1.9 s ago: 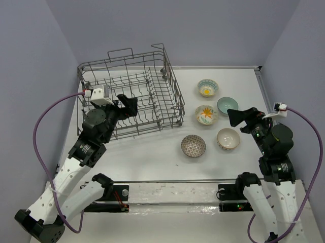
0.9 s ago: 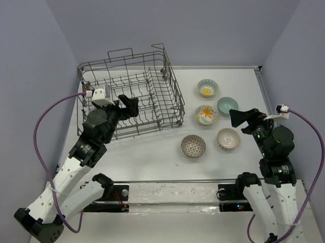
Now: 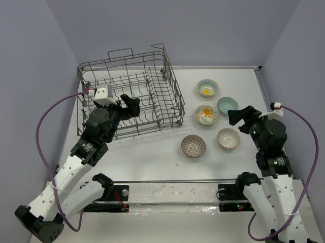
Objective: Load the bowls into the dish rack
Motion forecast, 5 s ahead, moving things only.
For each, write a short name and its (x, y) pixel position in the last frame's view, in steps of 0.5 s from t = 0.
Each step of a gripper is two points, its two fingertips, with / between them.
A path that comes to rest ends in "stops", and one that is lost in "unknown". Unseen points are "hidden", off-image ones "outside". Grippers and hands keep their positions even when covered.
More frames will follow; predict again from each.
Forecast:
white bowl with dark stripes: (228, 139) (228, 139) (228, 139) (228, 139) (228, 139) (228, 139) (228, 138) (230, 122) (208, 97) (176, 87) (148, 91)
robot's left gripper: (120, 100)/(138, 98) (121, 101)/(138, 99) (121, 101)/(138, 99) (120, 101)/(138, 99) (120, 101)/(138, 99) (121, 101)/(138, 99) (121, 101)/(138, 99) (121, 99)/(139, 97) (122, 91)/(141, 89) (122, 90)/(140, 87) (123, 94)/(139, 90)
robot's right gripper: (229, 110)/(242, 116) (232, 112)/(245, 119) (233, 116)/(247, 125) (233, 123)/(244, 133) (232, 137)/(239, 146) (232, 143)/(237, 149) (234, 146)/(234, 146) (237, 133)/(237, 133) (227, 98)/(227, 98) (179, 86)/(179, 86) (160, 88)/(160, 88)

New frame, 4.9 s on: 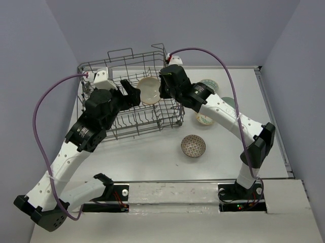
white bowl with dark stripes: (149, 91) (142, 93) (142, 94) (140, 94) (137, 95) (137, 97) (137, 97) hidden hidden (84, 73) (84, 74)
robot's left gripper: (123, 93)/(139, 90) (124, 97)/(138, 93) (126, 97)/(133, 95) (128, 98)/(132, 97) (128, 98)/(128, 98) (128, 100)/(128, 100) (127, 99)/(127, 99) (117, 90)/(117, 90) (92, 81)/(92, 81) (79, 80)/(79, 80) (77, 77)/(77, 77)
robot's right gripper: (160, 89)/(160, 89) (153, 89)/(153, 89) (153, 91)/(153, 91) (151, 91)/(151, 91) (150, 92)/(150, 92) (145, 92)/(150, 91) (145, 88)/(155, 86) (168, 90)/(179, 89) (182, 105)/(193, 103) (185, 112)/(197, 111) (184, 117)/(196, 115)

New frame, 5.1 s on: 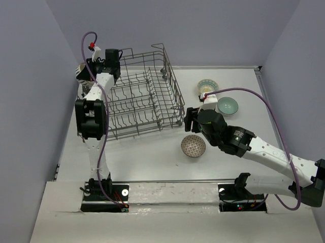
white bowl with dark stripes: (84, 74) (84, 74) (86, 80) (89, 82) (91, 82) (93, 87) stops
robot's left gripper: (78, 78)/(78, 78) (77, 76)/(77, 76) (79, 82)/(79, 82) (82, 83)/(82, 83) (86, 84)/(86, 84) (89, 87)/(91, 88) (88, 86)/(93, 89) (87, 79)/(94, 81) (94, 78)/(102, 80) (126, 55)/(144, 56) (128, 75)/(147, 75)
robot's right gripper: (184, 118)/(196, 116) (185, 119)/(197, 117) (185, 118)/(198, 116) (186, 118)/(198, 116) (186, 118)/(198, 116) (186, 118)/(199, 116) (186, 118)/(199, 116) (187, 117)/(200, 115) (189, 116)/(202, 114) (197, 106)/(212, 107) (213, 103)/(225, 107)

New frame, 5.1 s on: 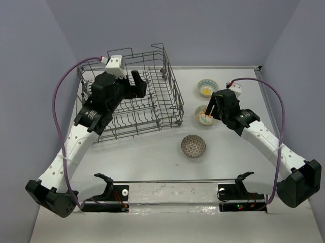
bowl with orange flower pattern: (206, 115) (206, 115) (206, 115) (206, 115) (206, 115) (206, 112) (210, 94) (185, 89) (164, 91) (158, 94) (151, 97)
robot's left gripper: (128, 83)/(146, 83) (126, 92)/(144, 93) (124, 95)/(142, 96) (124, 95)/(142, 96) (124, 96)/(142, 97) (124, 97)/(142, 97) (128, 97)/(145, 97) (135, 92)/(151, 93) (135, 93)/(150, 93) (138, 96)/(146, 95) (142, 97)/(142, 97)
robot's right gripper: (209, 109)/(221, 112) (206, 124)/(217, 129) (210, 118)/(220, 124) (212, 116)/(220, 122) (211, 118)/(215, 122) (212, 121)/(212, 121) (221, 104)/(221, 104) (192, 87)/(192, 87) (165, 92)/(165, 92) (163, 93)/(163, 93) (159, 95)/(163, 95)

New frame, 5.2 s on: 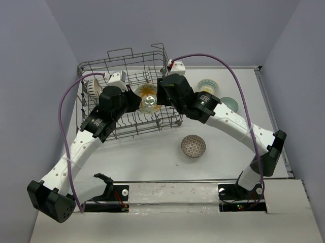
bowl with orange flower pattern: (148, 99) hidden hidden (94, 70) (97, 74) (99, 78) (101, 82) (101, 83) (102, 85) stops
robot's left gripper: (139, 98)/(140, 98) (117, 79)/(117, 79) (91, 69)/(91, 69) (87, 68)/(87, 68) (90, 72)/(90, 72) (95, 76)/(95, 76) (95, 77)/(95, 77) (97, 78)/(97, 79) (99, 80)/(99, 80) stops
robot's right gripper: (158, 94)/(167, 93) (180, 90)/(192, 90) (188, 99)/(200, 99) (189, 105)/(202, 104) (190, 106)/(202, 105) (190, 109)/(203, 107) (190, 109)/(203, 108) stops

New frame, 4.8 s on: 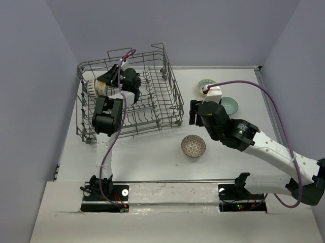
bowl with orange flower pattern: (102, 87) (102, 87) (102, 85) (101, 83) (93, 75) (100, 71) (108, 77) (108, 79) (110, 83) (110, 87) (110, 88)
robot's left gripper: (97, 78)/(99, 80) (97, 79)/(100, 81) (98, 80)/(98, 80) (98, 79)/(98, 79) (91, 73)/(91, 73) (96, 68)/(96, 68) (105, 75)/(105, 75) (104, 76)/(104, 76) (106, 79)/(106, 79) (104, 78)/(106, 80) (102, 76)/(107, 82)

